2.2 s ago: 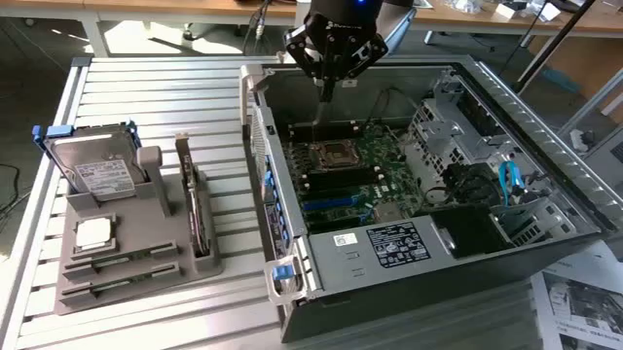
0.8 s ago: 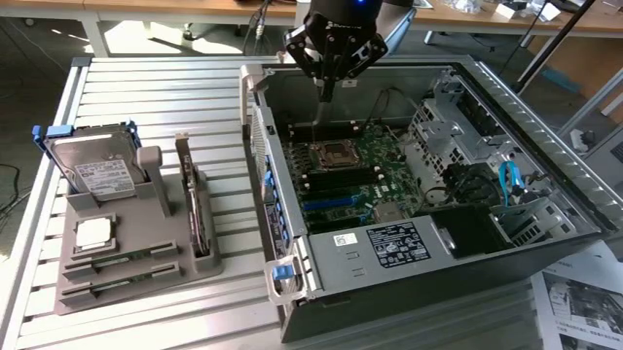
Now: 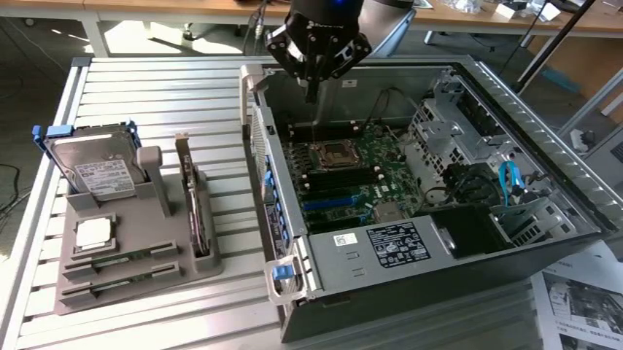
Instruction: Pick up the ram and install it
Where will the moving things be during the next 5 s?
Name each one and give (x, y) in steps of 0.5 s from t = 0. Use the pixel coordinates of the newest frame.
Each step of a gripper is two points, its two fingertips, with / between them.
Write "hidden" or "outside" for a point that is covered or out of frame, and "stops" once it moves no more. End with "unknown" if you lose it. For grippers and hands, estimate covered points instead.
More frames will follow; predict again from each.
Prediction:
gripper: (313, 96)/(312, 96) (296, 97)/(295, 97) (276, 98)/(276, 98) (259, 99)/(258, 99) (241, 100)/(240, 100) (220, 101)/(220, 101) (201, 102)/(201, 102) (182, 103)/(181, 103) (152, 104)/(152, 104) (121, 107)/(121, 107) (100, 108)/(100, 108)

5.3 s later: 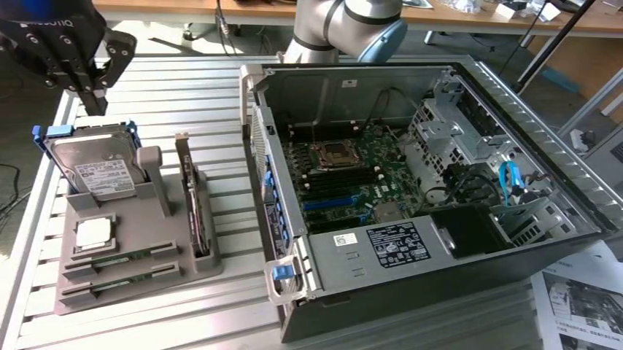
gripper: (99, 108)/(99, 108) (97, 113)/(97, 113) (95, 125)/(95, 125) (93, 137)/(93, 137) (89, 158)/(89, 158) (86, 173)/(86, 173) (84, 186)/(83, 186) (84, 187)/(83, 187) (85, 189)/(84, 189) (90, 196)/(89, 196) (93, 201)/(93, 201)

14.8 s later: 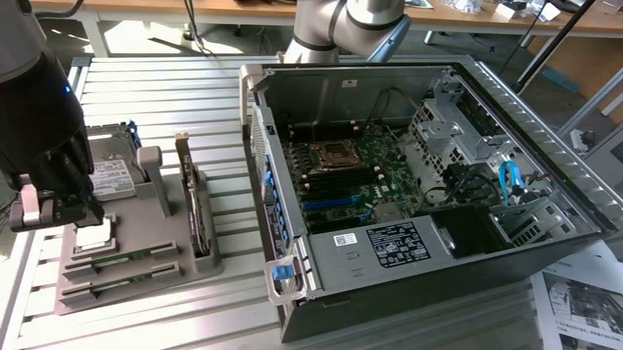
gripper: (92, 217)/(92, 217) (92, 217)/(92, 217) (92, 217)/(92, 218) (94, 220)/(94, 220) (99, 226)/(99, 227) (102, 231)/(102, 232) (105, 234)/(105, 235) (107, 237)/(107, 237) (109, 240)/(109, 241) (111, 244)/(111, 244) (113, 247)/(113, 248)

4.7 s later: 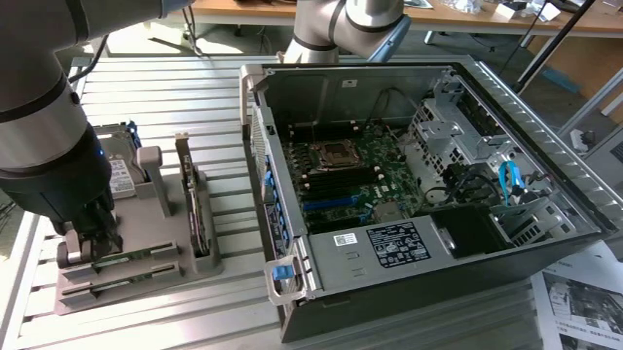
gripper: (112, 245)/(112, 245) (114, 249)/(114, 250) (115, 258)/(115, 258) (118, 262)/(118, 262) (120, 265)/(120, 265) (122, 269)/(122, 269) (123, 271)/(123, 272) (125, 274)/(125, 274) stops

